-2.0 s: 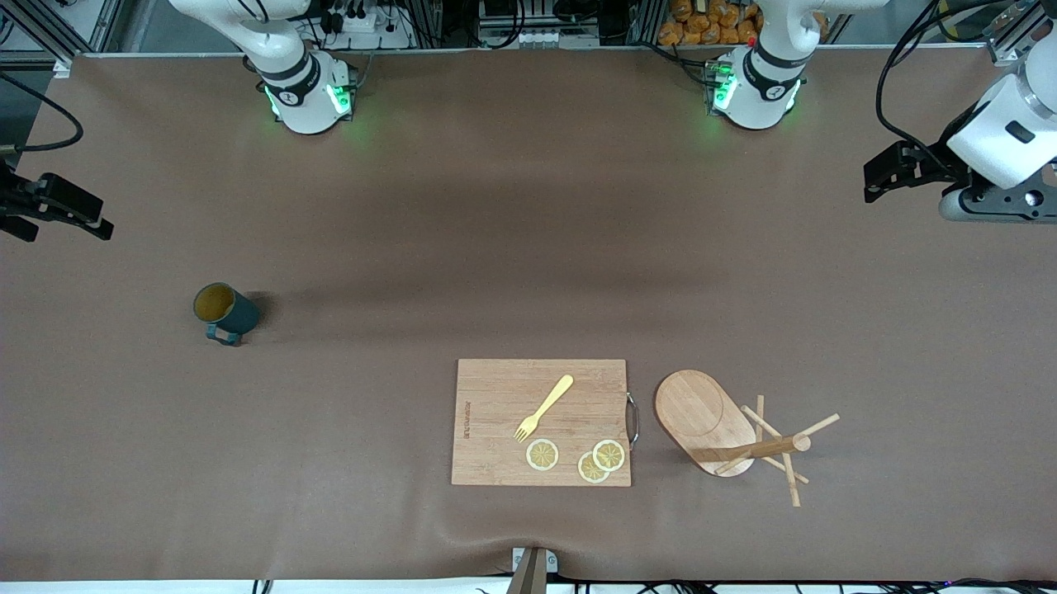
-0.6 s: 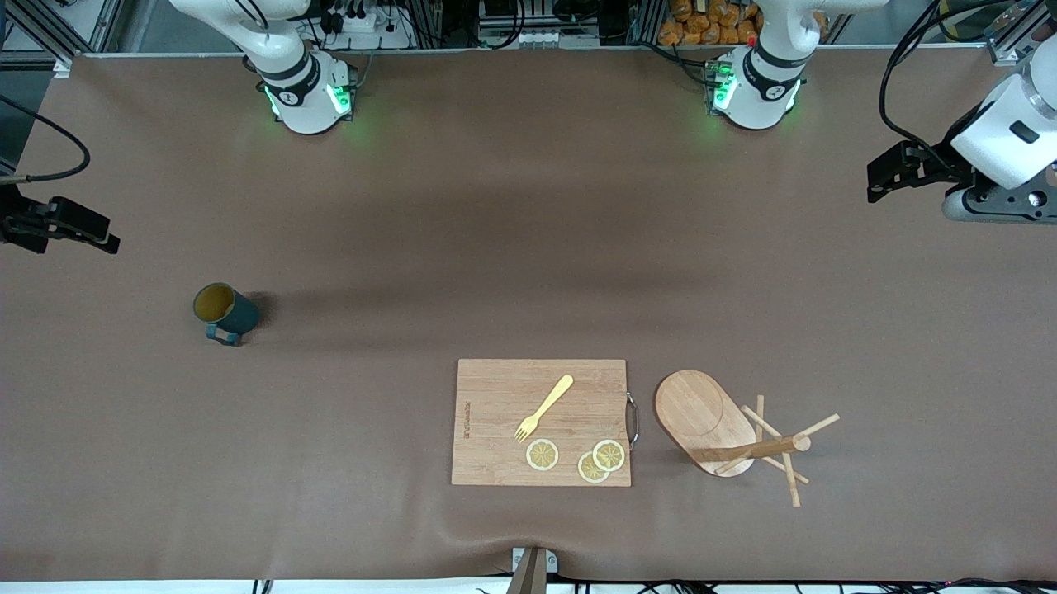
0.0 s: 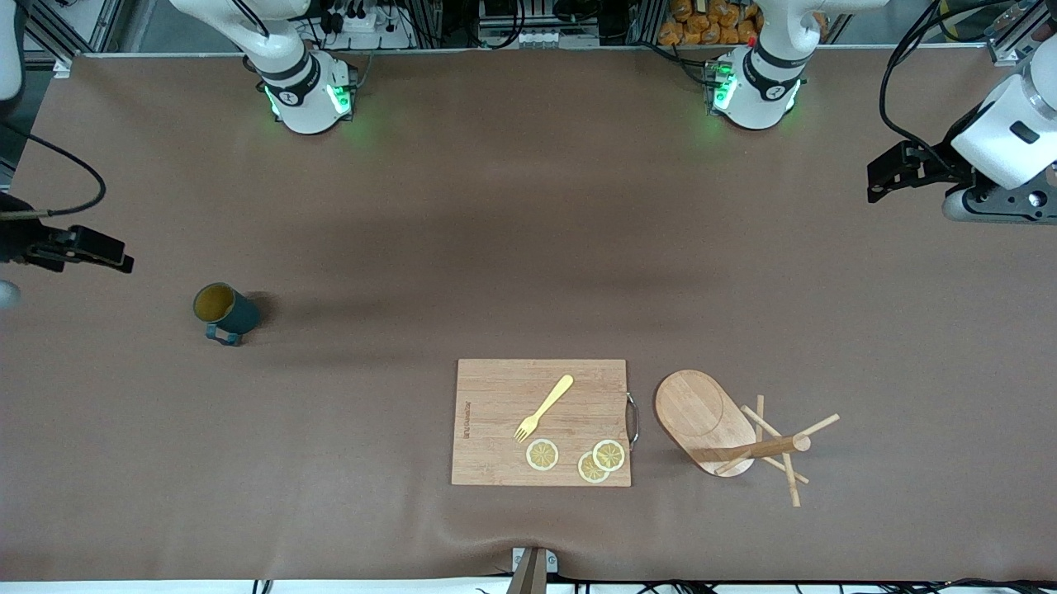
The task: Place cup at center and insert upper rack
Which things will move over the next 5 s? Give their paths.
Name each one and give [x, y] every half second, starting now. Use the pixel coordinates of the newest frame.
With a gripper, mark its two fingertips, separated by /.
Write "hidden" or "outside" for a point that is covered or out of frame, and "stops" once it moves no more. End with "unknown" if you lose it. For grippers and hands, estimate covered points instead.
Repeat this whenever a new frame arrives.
dark teal mug: [226, 312] [226, 312] [226, 312] [226, 312] [226, 312] [226, 312] [226, 312] [230, 309] [236, 306] [284, 296] [368, 271]
robot's left gripper: [872, 198]/[944, 201] [883, 199]/[955, 201] [872, 199]/[944, 202] [886, 187]/[958, 188] [900, 176]/[974, 177] [893, 175]/[966, 176] [882, 177]/[955, 179] [876, 183]/[948, 186] [856, 183]/[926, 188] [862, 190]/[933, 195] [849, 188]/[920, 195]
robot's right gripper: [64, 264]/[128, 265] [113, 298]/[170, 299] [147, 317]/[200, 318] [175, 310]/[223, 312] [204, 306]/[247, 307] [217, 298]/[248, 299] [229, 300]/[254, 302] [242, 300]/[244, 300] [240, 295]/[242, 295] [297, 288]/[299, 288] [379, 266]/[381, 267]

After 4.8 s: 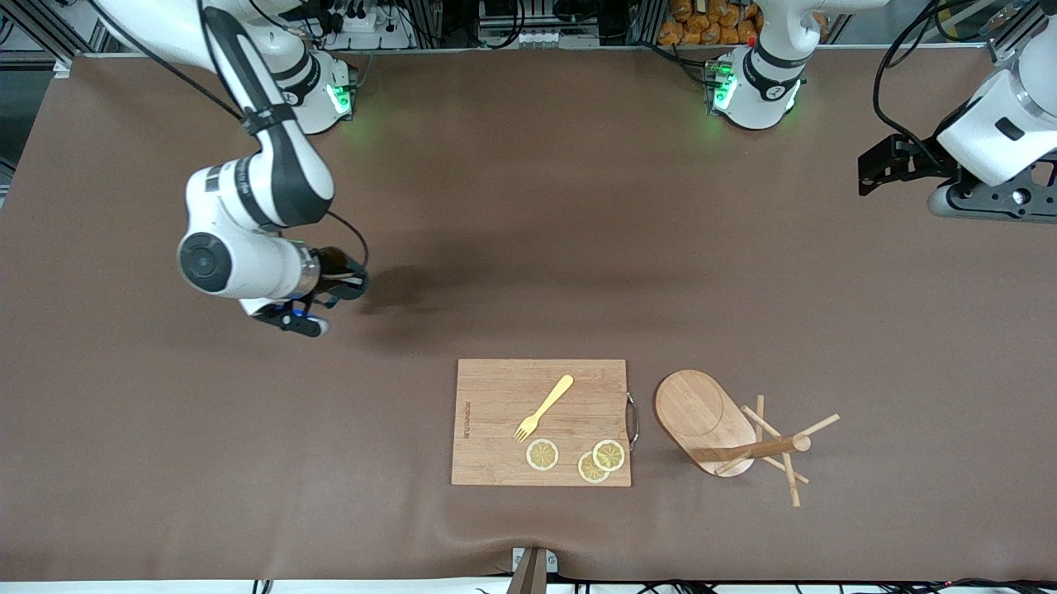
dark teal mug: [339, 280] [419, 252] [487, 218] [514, 222] [541, 226] [568, 229] stops
robot's left gripper: [862, 191]/[935, 196] [829, 183]/[901, 193] [834, 185]/[906, 194] [835, 187]/[907, 196] [826, 203]/[895, 211] [826, 203]/[895, 212] [823, 206]/[892, 215] [819, 206]/[887, 215] [801, 214]/[867, 222] [750, 222]/[813, 226] [675, 215]/[735, 219]
robot's right gripper: [351, 274]/[353, 275] [439, 249]/[441, 250] [503, 217]/[505, 218] [555, 225]/[556, 227] [579, 232]/[580, 234] [580, 238]/[580, 240] [578, 235]/[582, 243] [573, 219]/[589, 253] [563, 219]/[581, 260] [501, 231]/[528, 273] [420, 250]/[456, 287]

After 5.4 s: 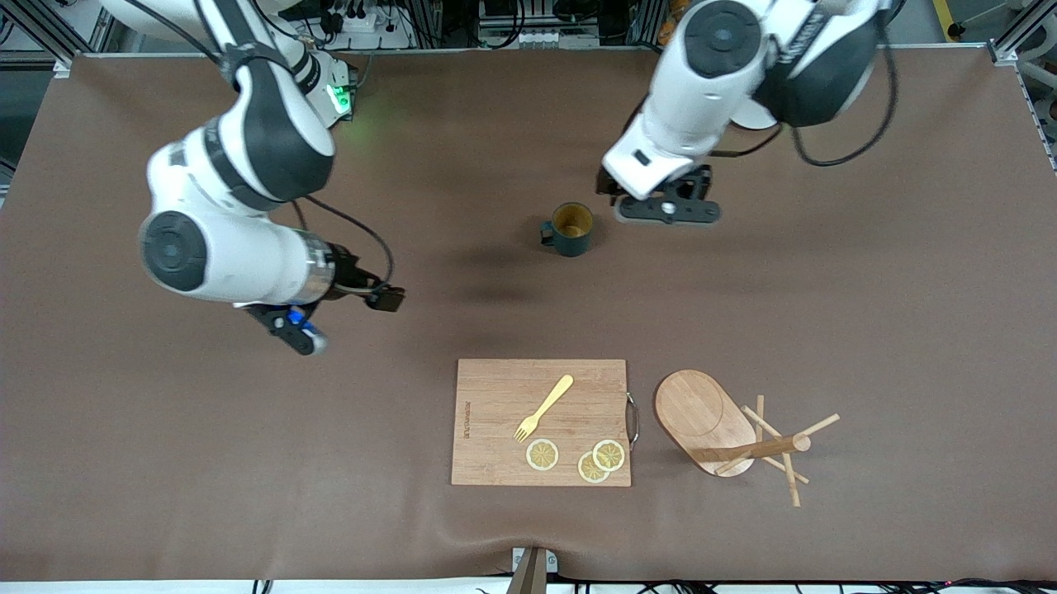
dark teal mug: [568, 229] [568, 229] [568, 229] [568, 229] [568, 229] [568, 229] [569, 232] [572, 233] [574, 235] [569, 243] [555, 254]
robot's left gripper: [611, 201]/[668, 204] [531, 197]/[581, 195] [505, 205]/[548, 195] [498, 214]/[537, 199] [492, 222]/[531, 207] [508, 218]/[545, 203] [513, 237]/[552, 223] [514, 251]/[553, 239] [513, 261]/[552, 250] [520, 268]/[546, 260] [529, 268]/[532, 267]
robot's right gripper: [354, 263]/[397, 293] [251, 283]/[302, 298] [145, 289]/[202, 286] [108, 274]/[169, 266] [115, 253]/[175, 245] [86, 257]/[151, 249] [62, 252]/[132, 243] [51, 269]/[123, 259] [39, 270]/[114, 256] [40, 259]/[114, 247] [36, 258]/[110, 247]

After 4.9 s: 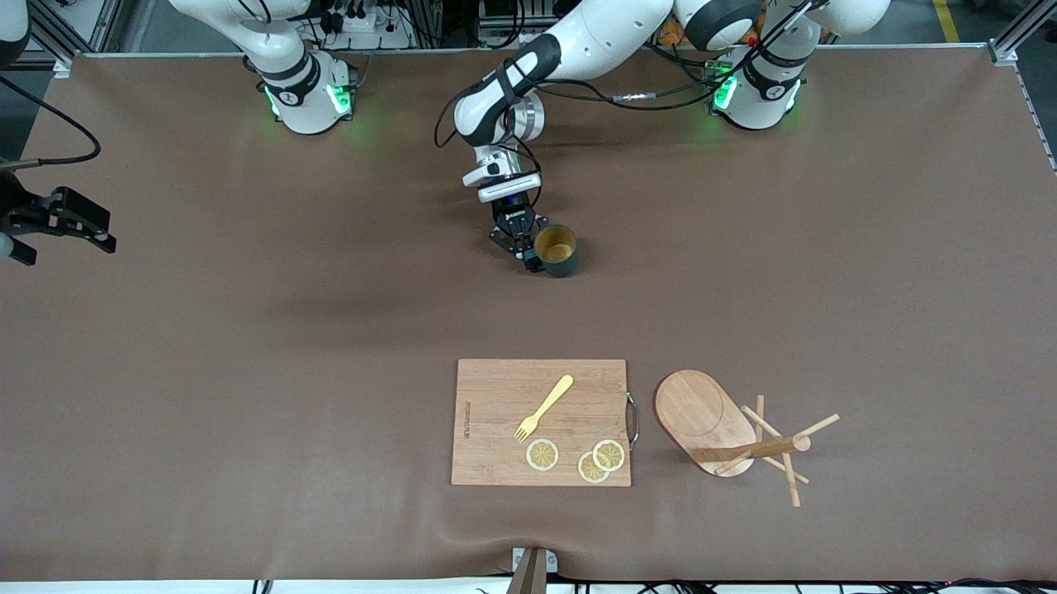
dark teal mug: [555, 251] [555, 264] [565, 281] [598, 320] [649, 378] [672, 398] [690, 401] [709, 405] [734, 411] stops
robot's left gripper: [529, 268]/[532, 267] [529, 281]/[532, 280] [529, 300]/[532, 298] [548, 333]/[550, 331] [608, 398]/[609, 396] [659, 435]/[659, 432] [678, 427]/[678, 424] [702, 436]/[701, 433] [734, 443]/[733, 440] [740, 446]/[739, 443] [747, 453]/[741, 439]

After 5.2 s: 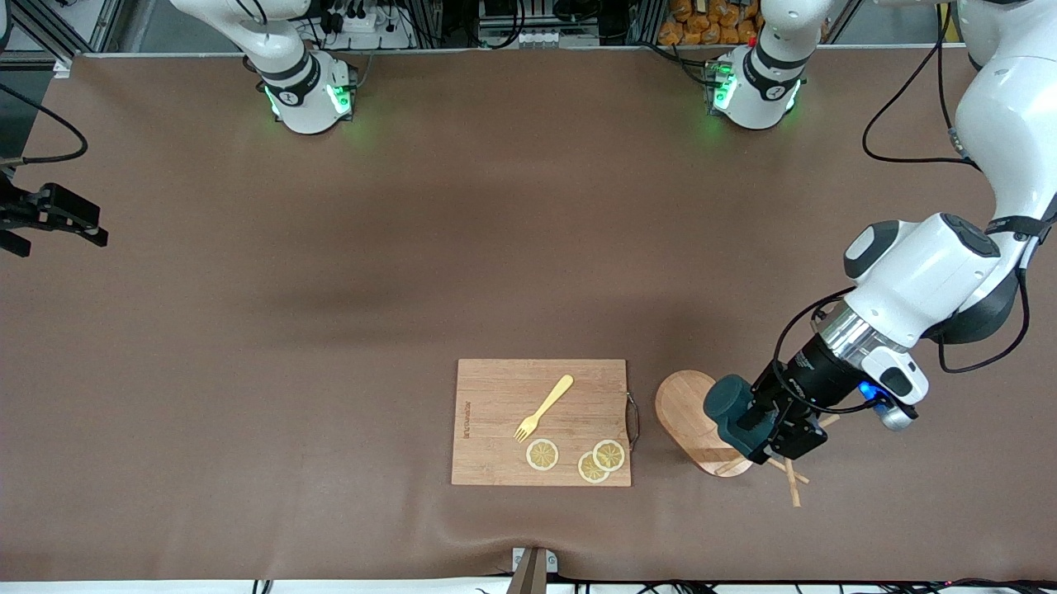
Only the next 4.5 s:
robot's left gripper: [754, 460]/[743, 431] [782, 442]/[765, 391] [785, 408]/[779, 358] [796, 395]/[803, 349] [797, 366]/[828, 330] [833, 343]/[879, 317] [856, 288]/[918, 279] [839, 215]/[906, 215] [866, 193]/[937, 197] [879, 193]/[950, 192]

